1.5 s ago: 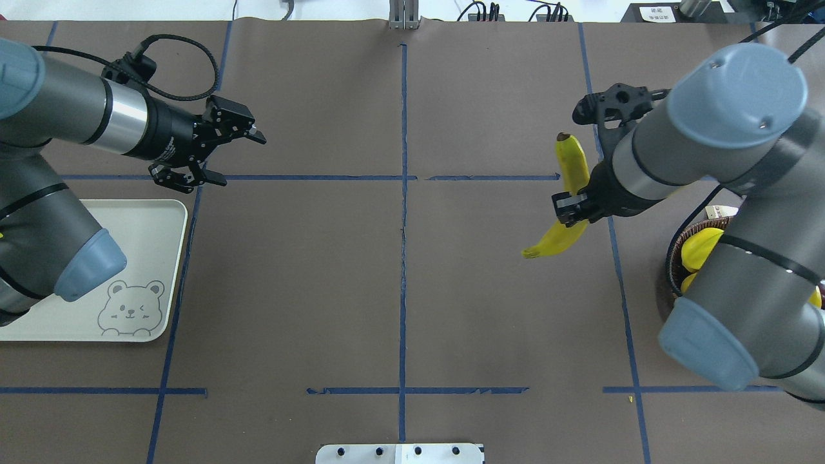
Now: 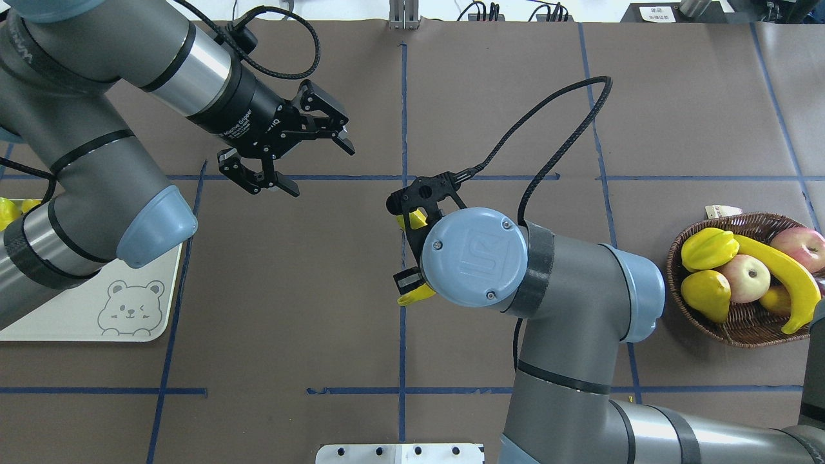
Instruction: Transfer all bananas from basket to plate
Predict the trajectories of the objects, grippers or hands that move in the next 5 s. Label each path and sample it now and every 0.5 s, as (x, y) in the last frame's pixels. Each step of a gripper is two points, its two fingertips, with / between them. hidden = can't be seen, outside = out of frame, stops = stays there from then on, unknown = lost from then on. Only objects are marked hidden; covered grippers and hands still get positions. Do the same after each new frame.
slim yellow banana: (423, 258) (411, 262) (400, 266) (395, 269) (393, 271) (393, 271) (391, 271) (390, 270) (389, 269) (356, 250) (307, 220)
robot's left gripper: (305, 192)/(357, 157) (327, 217)/(375, 188) (343, 236)/(384, 211) (351, 242)/(389, 219) (356, 245)/(390, 224) (359, 246)/(391, 227) (364, 246)/(390, 229) (369, 248)/(390, 235) (371, 247)/(391, 235) (369, 244)/(388, 232) (335, 200)/(353, 186)
robot's right gripper: (423, 275)/(441, 267) (407, 279)/(425, 270) (404, 280)/(421, 271) (399, 283)/(416, 274) (397, 284)/(415, 275) (397, 284)/(414, 275) (394, 283)/(412, 274) (394, 283)/(411, 274) (394, 284)/(412, 274) (384, 291)/(428, 268) (391, 295)/(446, 266)

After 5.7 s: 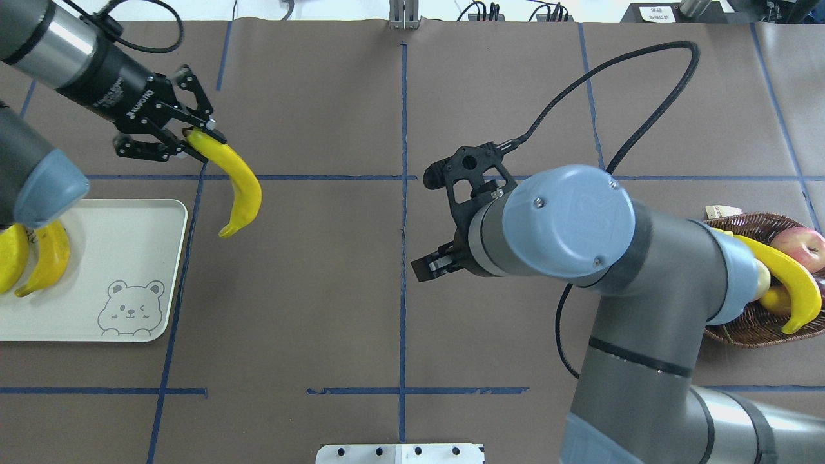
slim yellow banana: (237, 179) (186, 206) (134, 233) (83, 260) (78, 253) stops
robot's left gripper: (168, 161)/(183, 145) (76, 211)/(92, 197) (50, 237)/(67, 224) (46, 240)/(63, 227) (22, 226)/(55, 204) (30, 184)/(75, 155) (67, 167)/(113, 142) (77, 172)/(124, 148) (78, 173)/(125, 150) stops
robot's right gripper: (453, 249)/(508, 227) (509, 225)/(562, 206) (517, 223)/(569, 204) (517, 223)/(569, 204) (516, 224)/(569, 205) (531, 228)/(584, 208) (621, 247)/(668, 225) (747, 275)/(794, 251) (785, 291)/outside (786, 302)/outside (778, 303)/(820, 279)

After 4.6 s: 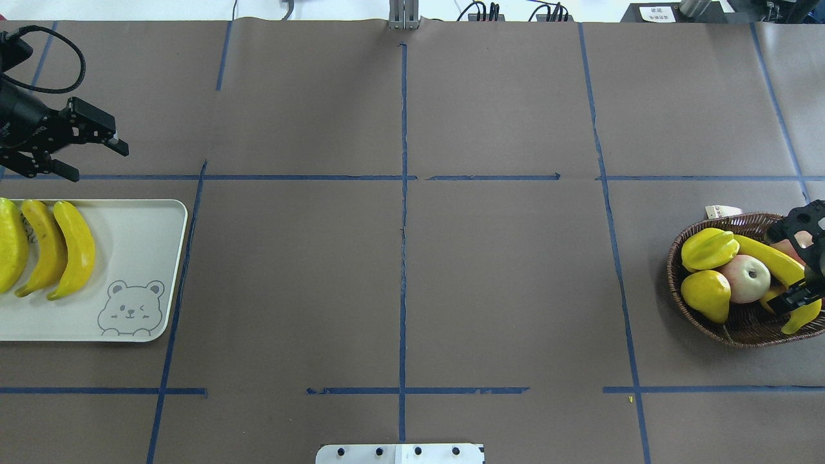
large yellow banana: (786, 275) (786, 275) (791, 270) (799, 228) (753, 192) (643, 189) (502, 203) (419, 224) (386, 235) (381, 238) (379, 239)
pale pink-green apple: (744, 278) (744, 278) (750, 297) stops
robot's left gripper: (78, 176)/(125, 152) (81, 179)/(128, 156) (83, 181)/(130, 158) (87, 183)/(133, 160) (114, 186)/(158, 165) (171, 182)/(215, 157) (237, 193)/(281, 160) (299, 200)/(343, 160) (327, 211)/(370, 172) (334, 223)/(376, 185) (341, 222)/(374, 192)
robot's right gripper: (783, 303)/outside (779, 302)/(818, 280) (792, 290)/(815, 278) outside (769, 215)/(796, 206) (625, 207)/(650, 200) (496, 224)/(521, 220) (417, 245)/(442, 240) (388, 255)/(413, 250) (383, 256)/(408, 250) (381, 255)/(406, 249)

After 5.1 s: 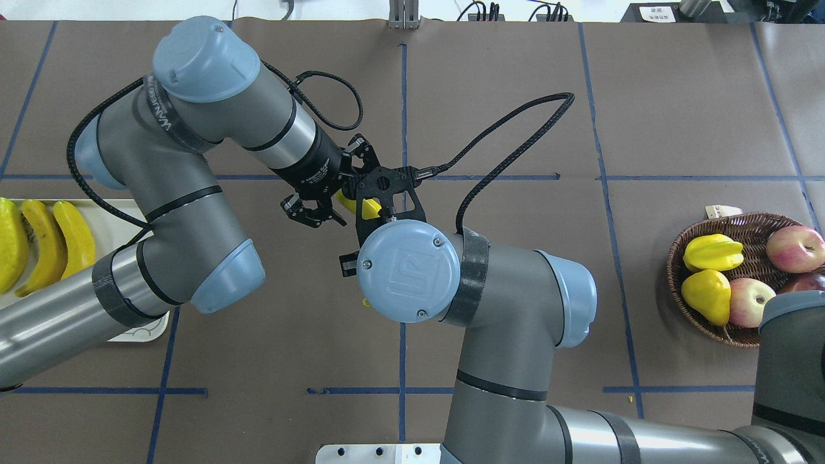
large yellow banana: (379, 240) (375, 242) (360, 241) (296, 237) (192, 234) (111, 249) (103, 252) stops
robot's left gripper: (342, 221)/(373, 193) (349, 217)/(368, 201) (343, 217)/(361, 201) (285, 206)/(302, 191) (173, 203)/(192, 192) (94, 218)/(115, 210) (87, 224)/(106, 216) (81, 227)/(107, 217) (62, 219)/(108, 201) outside/(28, 196) outside
robot's right gripper: (379, 255)/(405, 249) (374, 255)/(402, 248) (357, 262)/(416, 248) (398, 257)/(458, 243) (475, 232)/(530, 216) (586, 216)/(634, 192) (682, 212)/(724, 183) (721, 215)/(760, 183) (760, 216)/(799, 183) outside outside

